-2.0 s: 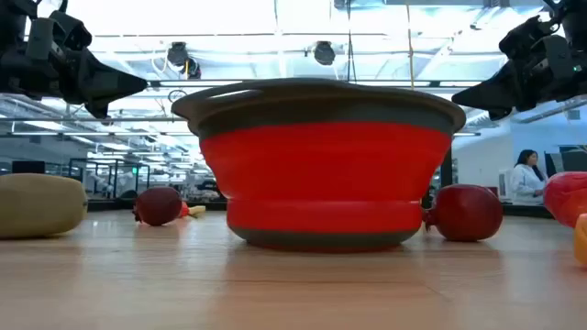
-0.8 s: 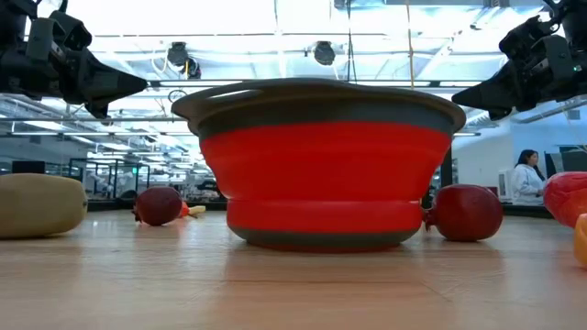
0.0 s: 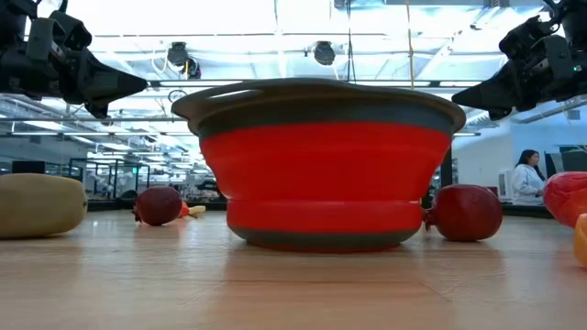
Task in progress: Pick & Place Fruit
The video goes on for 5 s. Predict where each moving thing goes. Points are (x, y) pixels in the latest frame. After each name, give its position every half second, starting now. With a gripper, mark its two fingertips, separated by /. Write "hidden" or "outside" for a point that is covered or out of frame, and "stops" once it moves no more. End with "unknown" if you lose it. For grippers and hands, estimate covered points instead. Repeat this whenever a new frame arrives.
robot's left gripper: (146, 85)/(145, 84) (146, 85)/(145, 84) (146, 85)/(145, 84) (146, 85)/(145, 84) (145, 49)/(144, 47) (199, 13)/(198, 11) (250, 13)/(250, 10) (258, 46)/(260, 43) (261, 61)/(263, 58) (259, 62)/(264, 55) (246, 94)/(270, 66)

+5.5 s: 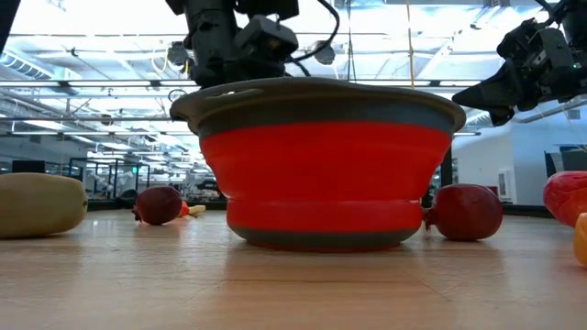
red and grey collapsible colander: (321, 164) (321, 164) (321, 164) (308, 164) (276, 122) hidden hidden hidden hidden hidden (323, 0)
robot's left gripper: (229, 165)/(261, 144) (233, 183)/(263, 167) (243, 196)/(266, 184) (254, 190)/(256, 189) (245, 156)/(245, 156) (247, 26)/(247, 26) outside outside outside outside (288, 7)/(288, 6)

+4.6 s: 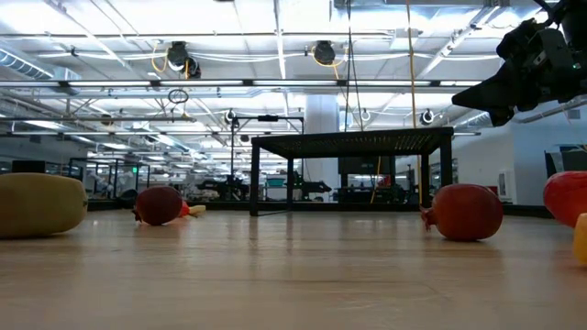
red and grey collapsible colander: hidden (323, 0) (325, 22) (321, 56) (312, 93) (312, 102) (313, 108) stops
robot's left gripper: outside (286, 17)/(286, 17) (287, 45)/(287, 45) (285, 70)/(285, 70) (275, 106)/(275, 106) (274, 113)/(274, 113) (279, 118)/(279, 118) (278, 120)/(279, 119) (275, 122)/(282, 118) (266, 126)/(281, 118) (259, 112)/(274, 101)

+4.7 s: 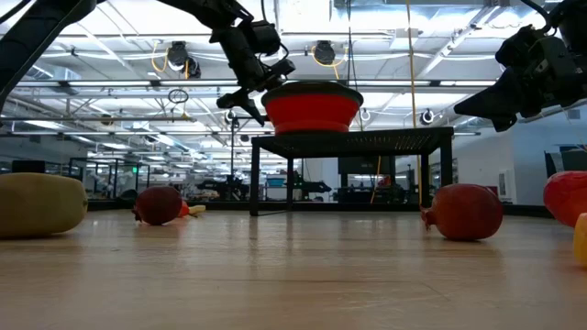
robot's left gripper: (264, 125)/(280, 116) (255, 100)/(270, 89) (203, 86)/(217, 77) (205, 66)/(213, 59) (209, 44)/(210, 44) (233, 36)/(233, 36) (246, 30)/(246, 30) (214, 27)/(214, 26) (171, 32)/(171, 31) (146, 54)/(145, 53) (136, 52)/(136, 52)
robot's right gripper: (454, 111)/(454, 111) (454, 110)/(454, 111) (454, 109)/(454, 110) (454, 109)/(454, 110) (454, 109)/(454, 110) (454, 109)/(454, 109) (451, 85)/(451, 85) (442, 51)/(442, 51) (427, 7)/(427, 7) outside outside

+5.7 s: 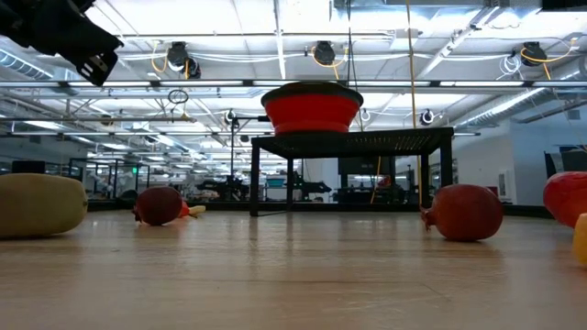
robot's left gripper: (118, 44)/(117, 43) (96, 30)/(96, 30) stops

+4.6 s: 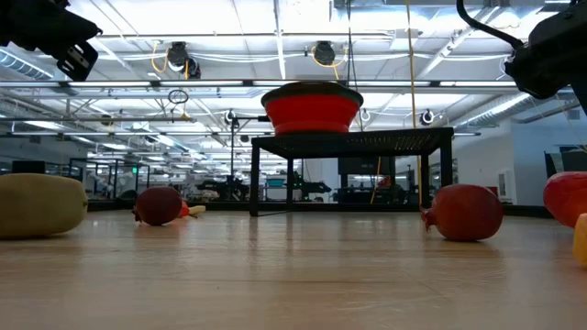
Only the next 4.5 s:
red and yellow mango: (583, 201) (583, 201) (583, 201) (550, 143) (516, 85) hidden hidden hidden (384, 0) (383, 0)
robot's left gripper: (96, 31)/(94, 29) (96, 31)/(94, 29) (97, 31)/(96, 30) (97, 31)/(96, 30) (97, 31)/(96, 30) (97, 32)/(95, 29) (102, 5)/(100, 2) outside (146, 1)/outside outside
robot's right gripper: outside outside outside outside (523, 97)/(556, 140) outside/(420, 35) outside outside outside outside

